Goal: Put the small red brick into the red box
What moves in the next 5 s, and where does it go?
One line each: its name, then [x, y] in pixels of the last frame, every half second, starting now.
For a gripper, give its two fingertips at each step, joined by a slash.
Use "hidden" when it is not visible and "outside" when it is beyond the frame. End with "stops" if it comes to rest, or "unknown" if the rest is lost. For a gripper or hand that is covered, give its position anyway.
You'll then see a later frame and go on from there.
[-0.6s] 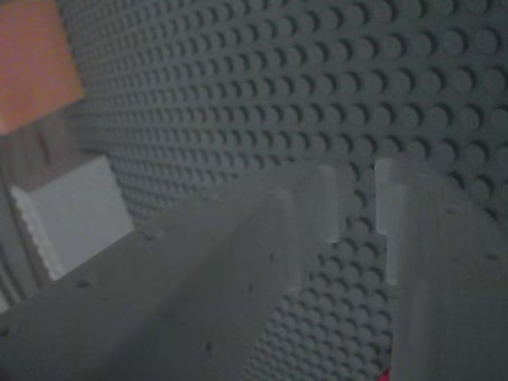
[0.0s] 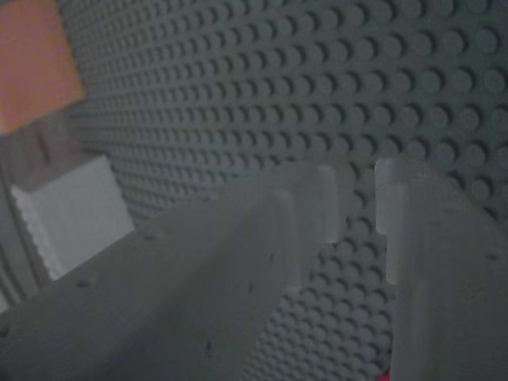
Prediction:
small red brick: [401, 379] [402, 294] [403, 206] [393, 132] [340, 107] [288, 82] [281, 129] [274, 176] [281, 190] [294, 197] [308, 203]
robot gripper: [346, 200]/[379, 196] [318, 198]/[379, 195] [291, 195]/[379, 195] [260, 193]/[379, 195] [218, 192]/[379, 195] [176, 191]/[379, 196] [175, 191]/[379, 196] [173, 191]/[379, 196] [173, 191]/[379, 196] [200, 192]/[380, 196] [234, 193]/[380, 195]

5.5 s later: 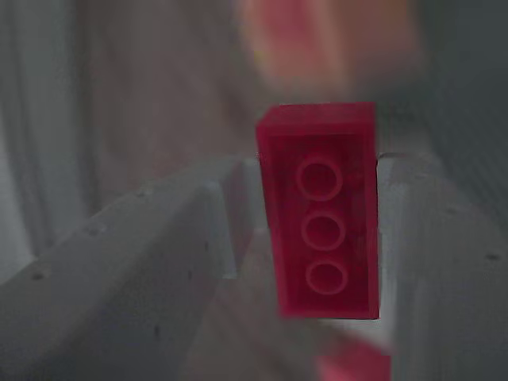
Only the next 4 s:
small red brick: [321, 210] [321, 210] [321, 210] [321, 200] [321, 167] [325, 102] hidden hidden hidden
robot gripper: [268, 194]/[380, 194] [268, 194]/[381, 194] [268, 194]/[381, 194] [266, 194]/[380, 194] [272, 194]/[379, 194] [289, 194]/[379, 194] [311, 197]/[379, 195] [333, 199]/[379, 195] [346, 200]/[379, 195]

